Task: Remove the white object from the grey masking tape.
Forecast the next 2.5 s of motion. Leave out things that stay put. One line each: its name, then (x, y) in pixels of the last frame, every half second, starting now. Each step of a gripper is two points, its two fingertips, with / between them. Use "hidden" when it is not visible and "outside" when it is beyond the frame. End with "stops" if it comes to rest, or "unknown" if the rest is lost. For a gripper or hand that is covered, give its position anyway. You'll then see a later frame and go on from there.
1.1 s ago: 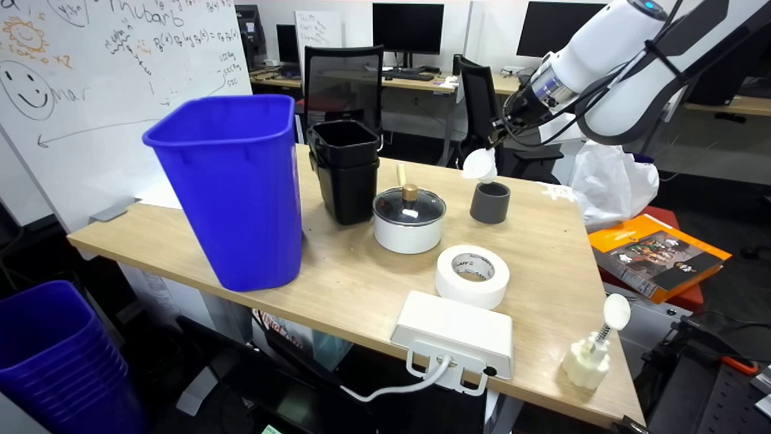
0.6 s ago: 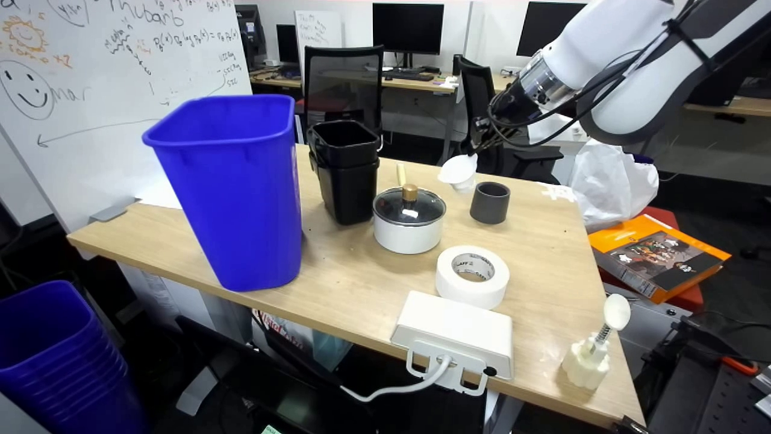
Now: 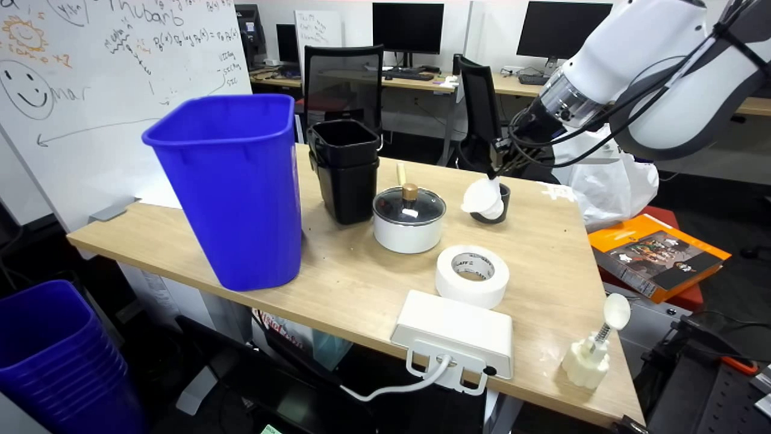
white plastic funnel cup: (484, 199) (501, 225) (518, 250) stops
gripper: (491, 175)/(490, 175) (520, 217)/(520, 217) (534, 238)/(533, 238) (531, 232)/(530, 233) (533, 228)/(522, 230) (534, 228)/(521, 230)

